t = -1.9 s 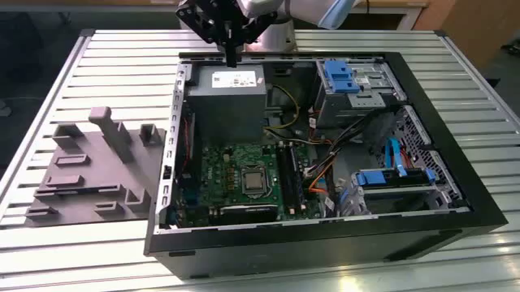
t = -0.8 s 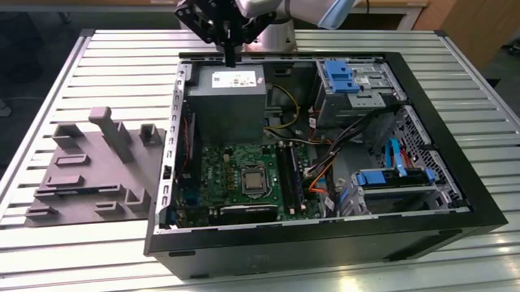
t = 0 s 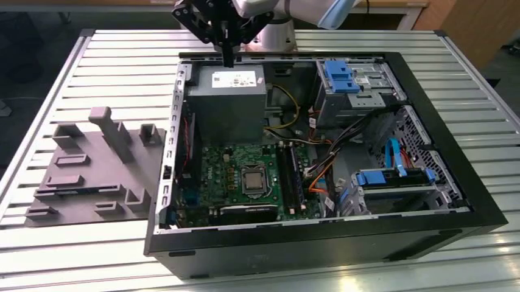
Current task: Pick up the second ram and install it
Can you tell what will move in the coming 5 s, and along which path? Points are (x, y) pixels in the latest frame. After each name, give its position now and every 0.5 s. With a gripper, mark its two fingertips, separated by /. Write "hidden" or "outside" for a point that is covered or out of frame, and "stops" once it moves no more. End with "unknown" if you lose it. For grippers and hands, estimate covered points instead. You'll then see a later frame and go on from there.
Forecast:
gripper: (230, 67)/(230, 67) (229, 67)/(228, 67) (227, 67)/(226, 67) (225, 67)/(225, 67) (225, 67)/(224, 67) (224, 67)/(224, 67) (223, 67)/(223, 67) (222, 67)/(221, 67) (220, 67)/(220, 67) stops

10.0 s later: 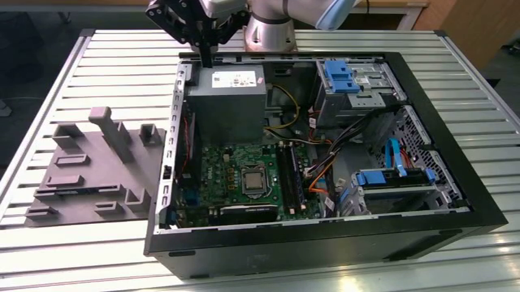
gripper: (209, 67)/(209, 67) (209, 67)/(208, 67) (208, 67)/(207, 67) (206, 67)/(206, 67) (204, 67)/(203, 67) (203, 67)/(202, 67) (201, 67)/(201, 67) (200, 67)/(199, 67) (198, 67)/(198, 67) stops

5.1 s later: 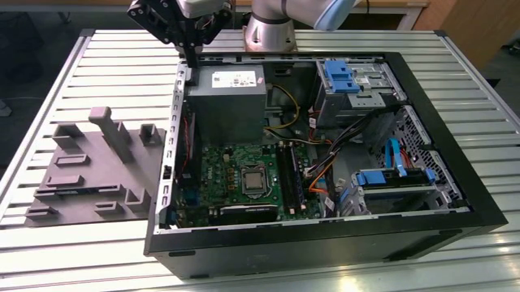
gripper: (195, 68)/(195, 68) (194, 68)/(194, 68) (193, 68)/(193, 68) (192, 68)/(191, 68) (190, 68)/(189, 68) (187, 68)/(187, 68) (185, 68)/(185, 68) (183, 68)/(183, 68) (181, 68)/(181, 68) (179, 68)/(178, 68) (176, 68)/(176, 68)

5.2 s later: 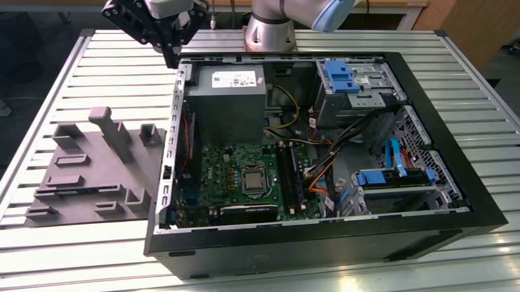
gripper: (175, 68)/(175, 68) (173, 68)/(172, 68) (170, 68)/(169, 68) (167, 69)/(166, 69) (164, 69)/(163, 69) (161, 69)/(160, 69) (158, 69)/(158, 69) (156, 69)/(155, 69) (153, 69)/(153, 69) (151, 69)/(151, 69) (149, 69)/(148, 69)

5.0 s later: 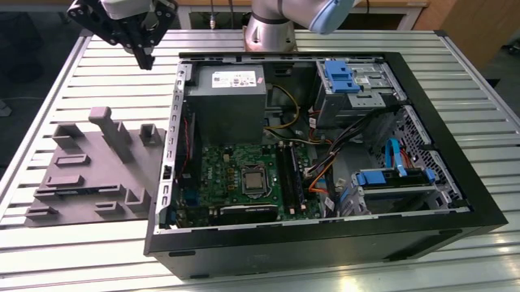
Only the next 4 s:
gripper: (149, 69)/(148, 69) (146, 69)/(146, 69) (143, 69)/(143, 69) (141, 70)/(141, 70) (140, 70)/(140, 70) stops

